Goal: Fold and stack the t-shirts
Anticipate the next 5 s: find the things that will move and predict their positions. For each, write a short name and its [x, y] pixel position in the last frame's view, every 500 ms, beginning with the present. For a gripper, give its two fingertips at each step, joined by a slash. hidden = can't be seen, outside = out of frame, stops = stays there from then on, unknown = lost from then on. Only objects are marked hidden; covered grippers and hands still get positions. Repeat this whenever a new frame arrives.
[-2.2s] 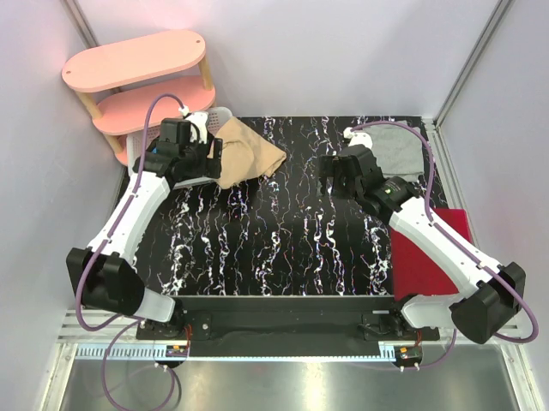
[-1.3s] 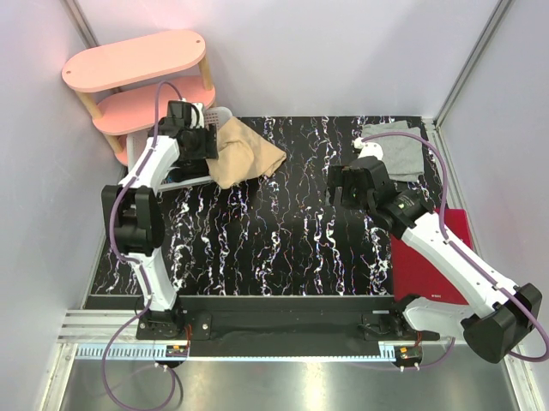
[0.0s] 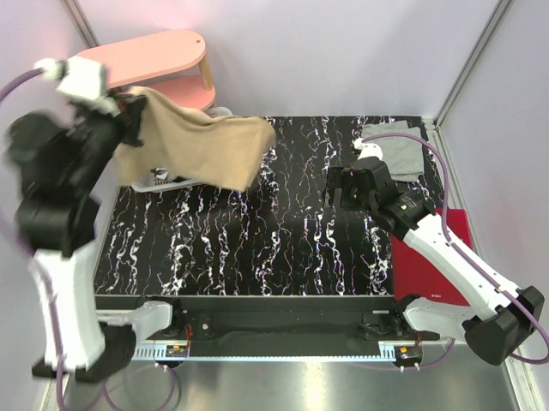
tan t-shirt: [194, 146] [174, 226] [143, 173] [192, 194] [238, 210] [276, 223] stops
robot's left gripper: [146, 95]/[146, 95] [141, 122]/[141, 122] [69, 101]/[69, 101] [218, 122]/[218, 122] [301, 164]/[320, 189] [219, 170]/[243, 183] [202, 196]/[223, 205] [200, 206]/[219, 214] [199, 212]/[217, 219] [193, 205]/[213, 213] [196, 200]/[213, 206]
robot's right gripper: [324, 194]/[354, 194] [328, 195]/[358, 195] [330, 198]/[360, 197] [333, 199]/[363, 198] [337, 198]/[368, 198] [315, 217]/[343, 211] [278, 229]/[302, 217] [261, 224]/[283, 213] [268, 222]/[269, 221] [273, 218]/[273, 218] [283, 226]/[283, 226]

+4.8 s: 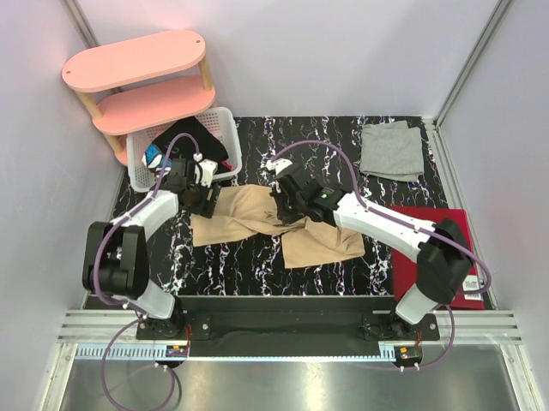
robot's left gripper: [193, 205]/[212, 212] [205, 205]/[217, 210] [207, 223]/[214, 227] [202, 219]/[211, 226] [197, 209]/[210, 220] [202, 214]/[212, 223] [206, 224]/[206, 224] [200, 259]/[202, 274] [188, 233]/[195, 245] [192, 219]/[201, 229] [196, 222]/[197, 224]
robot's right gripper: [280, 216]/[280, 216] [284, 228]/[284, 228] [289, 225]/[289, 225] [293, 221]/[293, 221] [293, 220]/[293, 220] [293, 219]/[293, 219] [296, 216]/[296, 216] [304, 204]/[304, 204] stops

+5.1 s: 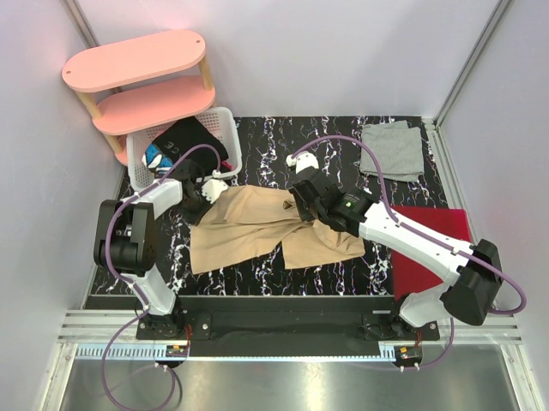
tan t-shirt: [270, 228] [270, 229] [270, 229] [270, 229] [270, 229] [270, 229] [277, 223] [302, 258] [281, 260] [270, 240] [268, 232]
robot's left gripper: [196, 222]/[197, 223] [192, 222]/[198, 228] [190, 223]/[193, 228] [187, 221]/[189, 223] [191, 223]/[191, 223] [189, 214]/[189, 214] [154, 173]/[154, 173] [107, 192]/[107, 192] [151, 191]/[151, 191] [170, 172]/[170, 172] [171, 158]/[171, 158]
robot's right gripper: [303, 205]/[303, 205] [302, 206]/[302, 206] [303, 208]/[303, 208] [304, 210]/[304, 210] [304, 210]/[304, 210] [311, 201]/[311, 201] [371, 177]/[371, 177] [463, 212]/[463, 212] [393, 157]/[393, 157] [354, 150]/[354, 150] [345, 138]/[345, 138]

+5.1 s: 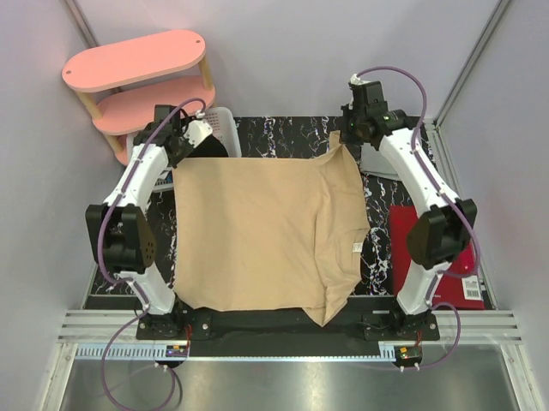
tan t-shirt: [268, 231] [262, 229] [262, 244] [262, 250] [262, 253] [262, 254] [262, 254] [262, 253] [260, 245] stops
robot's left gripper: [171, 157]/[171, 157] [169, 152]/[169, 152] [168, 179]/[168, 179] [170, 190]/[170, 190] [170, 218]/[171, 219] [165, 190]/[180, 207] [189, 200]/[199, 212] [180, 211]/[189, 221] [173, 206]/[181, 215] [169, 206]/[177, 216] [184, 201]/[192, 212]
robot's right gripper: [343, 139]/[343, 139] [337, 146]/[337, 146] [319, 176]/[319, 176] [331, 202]/[331, 202] [324, 235]/[340, 236] [329, 221]/[347, 222] [347, 219]/[360, 223] [347, 225]/[356, 228] [360, 219]/[364, 221] [351, 211]/[367, 218] [312, 243]/[327, 243]

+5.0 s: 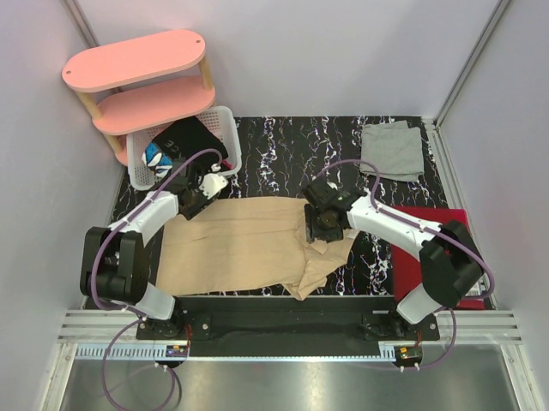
tan t-shirt: [256, 243] [256, 243] [256, 243] [256, 243] [256, 243] [256, 243] [255, 243] [253, 238] [254, 230] stops
robot's left gripper: [183, 201]/[191, 211] [185, 208]/[192, 218] [184, 207]/[190, 216] [179, 210]/[186, 219] [179, 209]/[186, 218] [179, 209]/[186, 218] [179, 214]/[185, 224] [178, 214]/[184, 223] [179, 207]/[184, 215] [183, 210]/[189, 219] [185, 222]/[191, 231]
robot's right gripper: [310, 240]/[326, 240] [316, 255]/[328, 255] [320, 253]/[324, 253] [337, 263]/[337, 263] [332, 267]/[362, 269] [330, 218]/[355, 223] [337, 221]/[359, 228] [336, 215]/[358, 222] [346, 200]/[373, 208] [314, 265]/[338, 266] [285, 266]/[309, 263]

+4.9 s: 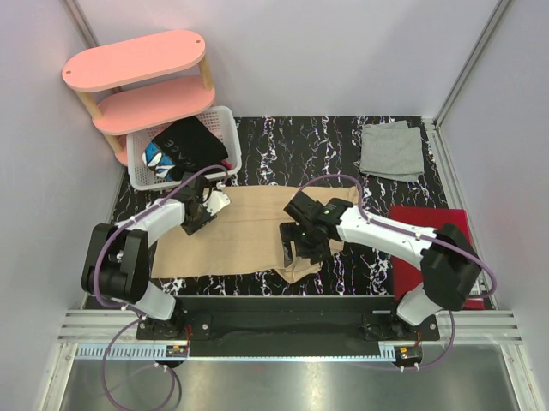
tan t-shirt: [252, 230] [252, 230] [254, 234] [255, 239] [253, 243] [253, 243] [253, 243] [251, 243] [251, 241] [249, 232] [245, 229]
robot's left gripper: [185, 220]/[191, 229] [185, 222]/[191, 231] [183, 220]/[189, 229] [183, 220]/[189, 229] [182, 223]/[187, 232] [178, 224]/[183, 233] [177, 224]/[182, 233] [183, 223]/[190, 232] [197, 227]/[203, 235] [189, 227]/[196, 235] [178, 226]/[185, 233]
robot's right gripper: [286, 265]/[310, 263] [304, 269]/[304, 269] [334, 285]/[337, 285] [333, 290]/[360, 286] [326, 248]/[347, 252] [325, 247]/[343, 253] [321, 250]/[341, 257] [322, 267]/[342, 273] [323, 262]/[343, 268] [327, 222]/[347, 226] [335, 224]/[359, 229]

